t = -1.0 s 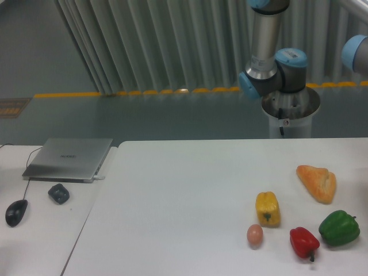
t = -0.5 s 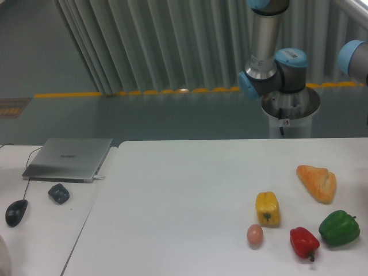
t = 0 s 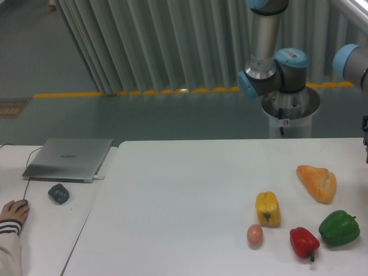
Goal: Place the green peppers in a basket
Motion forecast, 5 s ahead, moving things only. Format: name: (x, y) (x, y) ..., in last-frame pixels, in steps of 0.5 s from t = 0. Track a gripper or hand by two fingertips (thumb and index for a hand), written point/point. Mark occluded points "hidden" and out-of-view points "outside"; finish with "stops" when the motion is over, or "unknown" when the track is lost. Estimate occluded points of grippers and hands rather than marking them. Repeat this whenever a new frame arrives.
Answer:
green bell pepper: (339, 228) (339, 228) (339, 228) (339, 228) (339, 228) (339, 228) (339, 228) (339, 228) (340, 228) (343, 217) (362, 202)
human hand: (5, 209)/(13, 201) (5, 209)/(13, 201) (5, 209)/(13, 202) (5, 209)/(13, 202) (5, 210)/(13, 202) (5, 210)/(13, 202) (5, 209)/(13, 201) (4, 210)/(12, 195) (4, 209)/(14, 193) (4, 209)/(14, 193) (4, 209)/(13, 199)
gripper: outside outside/(362, 169) outside/(351, 173) (367, 205)/(340, 185) (356, 217)/(333, 196) (350, 225)/(329, 202) (351, 228)/(329, 205) (356, 232)/(334, 209) (350, 227)/(342, 218) (353, 213)/(346, 206) outside/(366, 194)

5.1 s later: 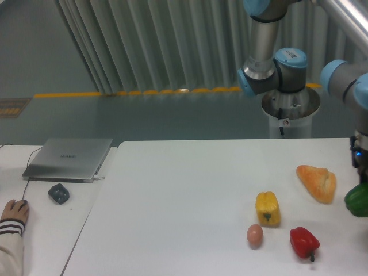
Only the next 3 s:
human hand: (4, 209)/(13, 200) (2, 209)/(9, 195) (1, 211)/(5, 202) (0, 212)/(2, 202) outside outside outside

